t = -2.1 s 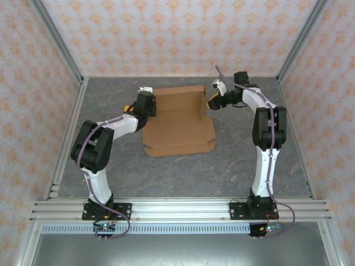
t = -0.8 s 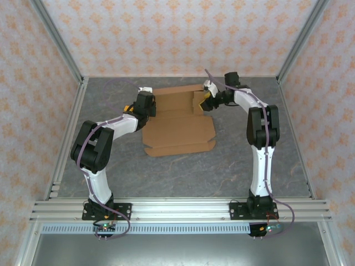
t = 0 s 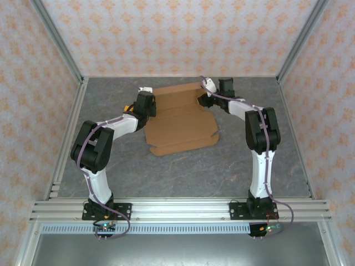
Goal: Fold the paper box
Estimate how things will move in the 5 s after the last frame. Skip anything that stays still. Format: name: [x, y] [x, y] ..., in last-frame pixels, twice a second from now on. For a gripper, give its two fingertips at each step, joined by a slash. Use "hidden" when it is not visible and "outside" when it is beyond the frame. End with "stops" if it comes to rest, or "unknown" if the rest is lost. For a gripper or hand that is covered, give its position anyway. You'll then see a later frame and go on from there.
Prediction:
robot's right gripper: [198, 98]/[202, 95] [200, 94]/[204, 93] [203, 94]/[206, 93] [202, 94]/[208, 93] [203, 94]/[209, 93] [203, 99]/[213, 98] [203, 101]/[211, 100] [204, 106]/[215, 106] [217, 119]/[228, 122] [217, 140]/[226, 145] [216, 140]/[217, 141]

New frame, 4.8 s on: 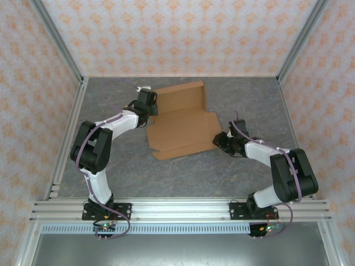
brown cardboard box: [183, 120] [184, 119] [185, 116] [189, 110] [191, 105] [191, 104] [189, 104] [187, 104] [183, 100] [175, 93] [166, 99]
robot's left gripper: [148, 105]/[149, 105] [146, 106]/[152, 105] [143, 104]/[158, 102] [144, 107]/[158, 107] [147, 108]/[161, 111] [182, 97]/[190, 112] [189, 113]/[193, 122] [189, 114]/[189, 114] [184, 93]/[184, 93] [175, 81]/[175, 81] [168, 82]/[168, 82]
robot's right gripper: [215, 141]/[219, 144] [217, 140]/[217, 140] [221, 136]/[221, 136] [228, 122]/[228, 122] [227, 114]/[233, 116] [225, 109]/[230, 111] [224, 105]/[230, 108] [225, 100]/[233, 103] [233, 91]/[242, 95] [201, 124]/[212, 119] [187, 130]/[199, 120]

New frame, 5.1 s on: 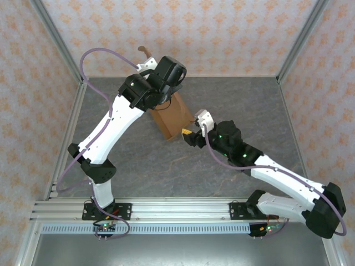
brown cardboard box: [166, 101] [164, 105] [166, 110] [176, 119] [185, 111] [178, 114] stops
robot's left gripper: [167, 83]/[167, 83] [167, 84]/[167, 84] [164, 88]/[170, 82] [156, 86]/[174, 76] [125, 97]/[146, 90] [120, 107]/[139, 101] [119, 111]/[138, 104] [104, 115]/[122, 105] [110, 115]/[125, 106] [117, 112]/[131, 106] [122, 111]/[135, 106]
robot's right gripper: [184, 129]/[195, 119] [188, 117]/[194, 112] [192, 116]/[192, 116] [208, 116]/[208, 116] [216, 109]/[216, 109] [210, 105]/[210, 105] [211, 110]/[218, 105] [219, 105]/[233, 101] [206, 112]/[221, 109] [206, 116]/[220, 113] [206, 117]/[220, 114]

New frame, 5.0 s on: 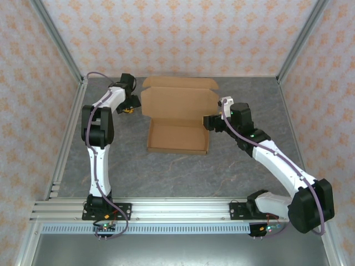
small orange toy: [129, 110] [129, 110] hidden [123, 112] [123, 112] hidden hidden hidden [179, 133] stops
robot's left gripper: [122, 111]/[135, 106] [123, 113]/[133, 110] [116, 118]/[127, 114] [117, 113]/[126, 110] [119, 113]/[126, 111] [114, 117]/[120, 114] [144, 125]/[151, 124] [175, 133]/[182, 133] [172, 129]/[182, 130] [127, 103]/[143, 103] [131, 93]/[145, 97]
robot's right gripper: [206, 117]/[220, 114] [206, 118]/[219, 115] [206, 118]/[219, 115] [206, 118]/[219, 115] [206, 118]/[219, 115] [206, 119]/[220, 116] [209, 122]/[223, 120] [216, 124]/[231, 122] [219, 122]/[234, 122] [218, 106]/[232, 105] [214, 101]/[224, 98]

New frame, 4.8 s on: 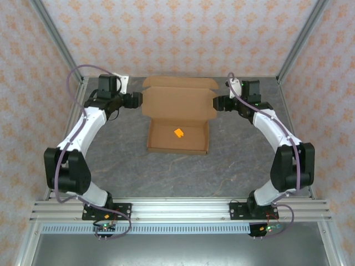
small orange toy: [179, 133] [179, 133] [179, 133] [179, 133] [179, 131] [179, 130] [179, 129] [179, 127] stops
robot's left gripper: [124, 95]/[140, 97] [136, 92]/[149, 96] [143, 94]/[149, 97] [143, 95]/[149, 97] [139, 95]/[148, 97] [144, 96]/[149, 97] [146, 95]/[148, 96] [146, 93]/[147, 93] [146, 98]/[147, 98] [143, 99]/[144, 99] [148, 105]/[149, 105]
robot's right gripper: [214, 101]/[226, 99] [212, 99]/[219, 97] [213, 101]/[216, 100] [214, 100]/[214, 100] [214, 99]/[214, 99] [214, 99]/[214, 99] [215, 99]/[215, 99] [214, 93]/[214, 93] [212, 97]/[212, 97] [209, 95]/[209, 95] [210, 100]/[210, 100]

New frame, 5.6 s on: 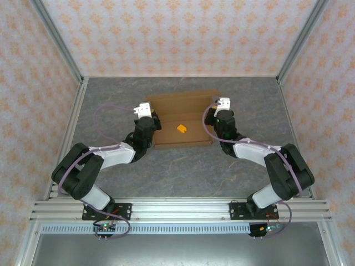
robot's left gripper: [151, 111]/[152, 111] [150, 121]/[152, 121] [145, 123]/[152, 122] [135, 116]/[149, 116] [130, 106]/[145, 109] [141, 100]/[150, 103] [147, 102]/[148, 103] [152, 102]/[152, 102] [155, 104]/[155, 104] [156, 110]/[157, 110] [156, 117]/[157, 117]
robot's right gripper: [212, 106]/[212, 106] [213, 110]/[213, 110] [214, 111]/[214, 111] [214, 111]/[214, 111] [214, 110]/[214, 110] [213, 108]/[213, 108] [213, 108]/[213, 108] [214, 105]/[214, 105] [214, 106]/[214, 106] [215, 111]/[215, 111] [215, 117]/[215, 117]

